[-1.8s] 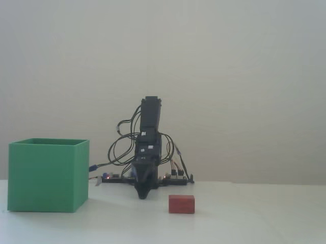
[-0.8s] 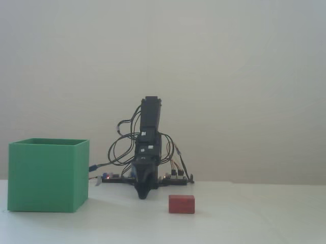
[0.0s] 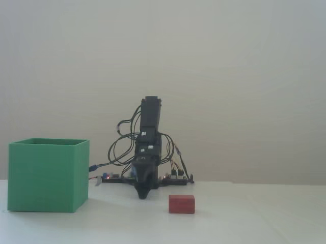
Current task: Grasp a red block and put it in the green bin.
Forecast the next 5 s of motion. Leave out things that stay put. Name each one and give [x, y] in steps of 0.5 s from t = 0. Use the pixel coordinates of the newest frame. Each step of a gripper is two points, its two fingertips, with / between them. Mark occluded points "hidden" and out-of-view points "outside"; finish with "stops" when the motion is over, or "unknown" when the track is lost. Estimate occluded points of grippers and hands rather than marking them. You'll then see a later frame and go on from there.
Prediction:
red block: [182, 204] [182, 204] [182, 204] [182, 204] [182, 204] [182, 204] [182, 204] [182, 204] [182, 204] [182, 205] [166, 177]
black robot gripper: [142, 184]/[143, 197] [139, 159]/[141, 171] [137, 134]/[139, 144] [170, 159]/[164, 161] [176, 176]/[169, 173] [182, 180]/[178, 176] [189, 184]/[186, 179] [192, 192]/[188, 187] [186, 203]/[183, 199] [185, 213]/[182, 209] [168, 181]/[167, 182]

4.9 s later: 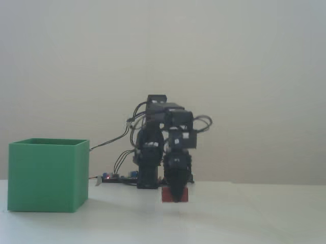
red block: [175, 195] [131, 107] [89, 102] [56, 109] [41, 121] hidden hidden hidden hidden hidden hidden
black robot gripper: [177, 200]/[175, 198] [131, 103]/[134, 116] [88, 97]/[93, 111] [52, 102]/[59, 119] [39, 106]/[47, 125] [47, 84]/[50, 107] [88, 56]/[89, 82] [131, 63]/[135, 90] [142, 105]/[148, 128] [141, 153]/[147, 169] [142, 176]/[146, 189]

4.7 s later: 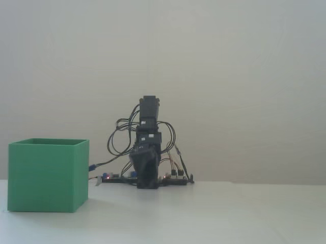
black robot gripper: [140, 172]/[146, 185] [143, 178]/[147, 191] [145, 183]/[147, 197] stops

